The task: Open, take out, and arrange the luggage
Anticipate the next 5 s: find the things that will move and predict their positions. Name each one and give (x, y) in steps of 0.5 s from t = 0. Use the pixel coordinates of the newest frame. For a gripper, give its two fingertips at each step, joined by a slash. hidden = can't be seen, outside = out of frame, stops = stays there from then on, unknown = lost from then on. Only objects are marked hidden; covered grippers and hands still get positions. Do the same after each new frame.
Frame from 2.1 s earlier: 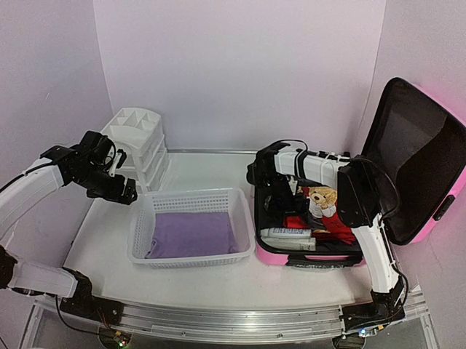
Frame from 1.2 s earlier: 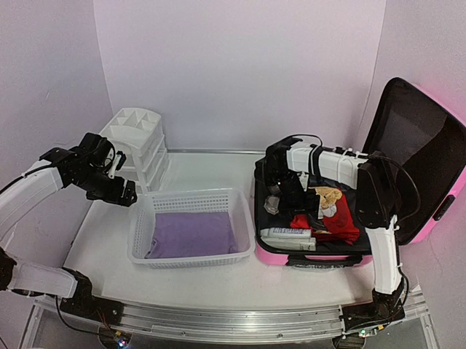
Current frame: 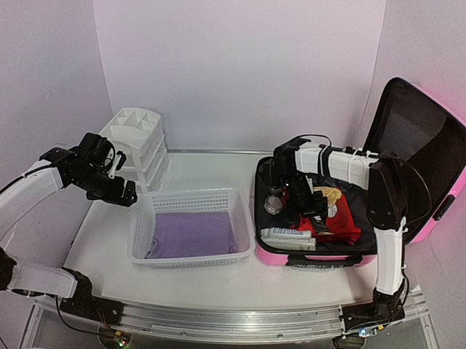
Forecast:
red teddy bear shirt: (325, 214) (325, 214) (325, 214) (325, 214) (321, 213) (316, 210) (307, 204) (283, 197) (257, 202) (240, 209) (217, 225)
robot's left gripper: (108, 195)/(135, 200) (108, 195)/(135, 200) (108, 195)/(135, 200) (108, 195)/(135, 199) (112, 193)/(140, 190) (114, 197)/(142, 191) (114, 187)/(141, 183) (120, 209)/(143, 205) (127, 222)/(141, 219) (131, 224)/(140, 222) (133, 224)/(141, 222)
robot's right gripper: (301, 226)/(324, 222) (301, 227)/(320, 223) (304, 227)/(313, 224) (307, 227)/(308, 226) (311, 215)/(312, 215) (297, 199)/(297, 199) (291, 188)/(292, 189) (272, 176)/(273, 176) (235, 182)/(235, 182) (201, 208)/(202, 208) (173, 233)/(173, 232)

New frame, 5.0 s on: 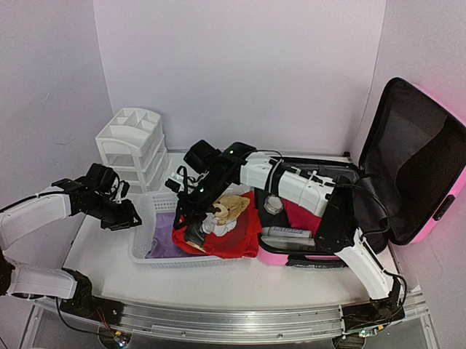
red teddy bear shirt: (218, 225) (200, 233) (197, 233) (194, 233) stops
robot's left gripper: (132, 224)/(141, 222) (133, 225)/(141, 223) (133, 225)/(141, 223) (134, 226)/(142, 224) (134, 228)/(150, 224) (139, 234)/(154, 231) (139, 234)/(155, 230) (135, 226)/(153, 223) (128, 214)/(146, 210) (128, 205)/(147, 202) (129, 188)/(148, 185)
robot's right gripper: (176, 229)/(177, 229) (161, 246)/(161, 245) (157, 250)/(158, 249) (151, 257)/(159, 252) (182, 242)/(198, 236) (208, 253)/(213, 250) (216, 253)/(222, 249) (214, 247)/(231, 237) (212, 255)/(220, 252) (217, 227)/(237, 220) (281, 196)/(306, 190)

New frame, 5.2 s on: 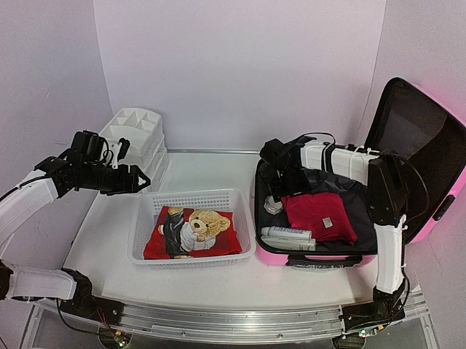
robot's left gripper: (131, 185)/(149, 182) (133, 184)/(152, 185) (132, 183)/(151, 184) (131, 182)/(150, 184) (131, 182)/(150, 184) (131, 182)/(150, 184) (130, 182)/(149, 183) (122, 184)/(145, 185) (124, 185)/(148, 187) (127, 182)/(151, 186) (118, 177)/(145, 184)
robot's right gripper: (280, 199)/(301, 193) (281, 202)/(295, 197) (289, 199)/(294, 197) (294, 193)/(295, 192) (302, 189)/(303, 190) (297, 186)/(298, 186) (288, 184)/(303, 187) (293, 194)/(315, 193) (288, 200)/(312, 196) (290, 220)/(316, 214) (287, 228)/(310, 225)

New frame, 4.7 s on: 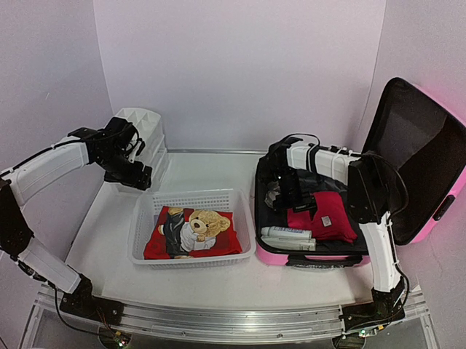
plain crimson folded shirt: (320, 215) (320, 215) (321, 215) (322, 215) (321, 214) (320, 213) (320, 215) (320, 216) (320, 216) (320, 216) (300, 206)
robot's left gripper: (124, 179)/(149, 185) (116, 178)/(143, 185) (115, 178)/(142, 185) (115, 180)/(142, 187) (116, 180)/(143, 185) (118, 183)/(145, 184) (119, 186)/(146, 188) stops
robot's right gripper: (287, 224)/(311, 220) (290, 227)/(308, 225) (298, 224)/(298, 224) (304, 219)/(305, 219) (312, 213)/(313, 213) (309, 211)/(310, 212) (296, 221)/(309, 222) (292, 221)/(313, 217) (298, 225)/(312, 222) (303, 224)/(305, 223) (304, 192)/(306, 193)

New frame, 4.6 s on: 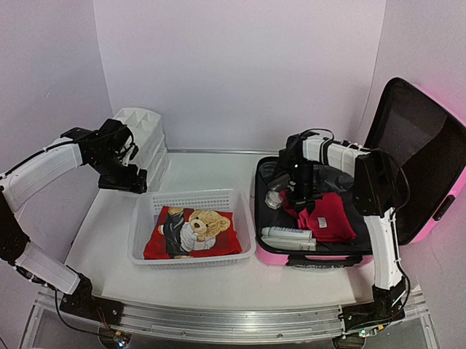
plain crimson folded shirt: (320, 216) (296, 204) (272, 192) (256, 203) (245, 214) (229, 221) (215, 226) (206, 229) (200, 231) (194, 232) (193, 231)
robot's left gripper: (119, 187)/(145, 190) (120, 189)/(148, 188) (126, 184)/(153, 181) (129, 193)/(155, 187) (128, 210)/(148, 205) (139, 212)/(155, 206) (141, 211)/(156, 204) (141, 211)/(156, 204) (134, 211)/(151, 205) (137, 202)/(149, 198) (172, 218)/(179, 217)
robot's right gripper: (302, 222)/(304, 222) (301, 186)/(303, 188) (274, 174)/(275, 175) (239, 194)/(240, 195) (213, 213)/(214, 214) (201, 227)/(203, 227) (186, 231)/(188, 231) (177, 236)/(179, 236) (162, 232)/(188, 233) (177, 222)/(199, 222) (218, 249)/(223, 248)

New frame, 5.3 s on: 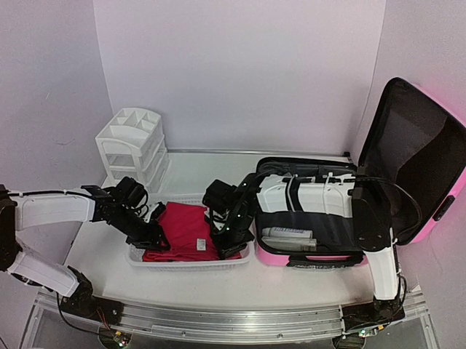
plain crimson folded shirt: (192, 233) (192, 233) (192, 233) (191, 234) (151, 240) (118, 245) (116, 247) (118, 248) (110, 247) stops
white plastic basket: (190, 231) (189, 232) (189, 232) (187, 233) (146, 238) (113, 241) (111, 244) (114, 244) (104, 244) stops
robot's left gripper: (161, 248)/(169, 247) (139, 216)/(156, 216) (134, 204)/(152, 203) (130, 203)/(149, 202) (130, 199)/(149, 200) (125, 195)/(144, 196) (108, 150)/(138, 147) (108, 139)/(134, 126) (101, 154)/(128, 143) (94, 153)/(123, 144) (106, 148)/(128, 129)
robot's right gripper: (221, 258)/(225, 256) (225, 228)/(250, 220) (236, 218)/(251, 213) (237, 211)/(247, 207) (200, 217)/(205, 218) (155, 225)/(162, 227) (193, 214)/(225, 208) (192, 215)/(222, 208) (144, 242)/(169, 247) (133, 246)/(159, 250) (197, 207)/(227, 201)

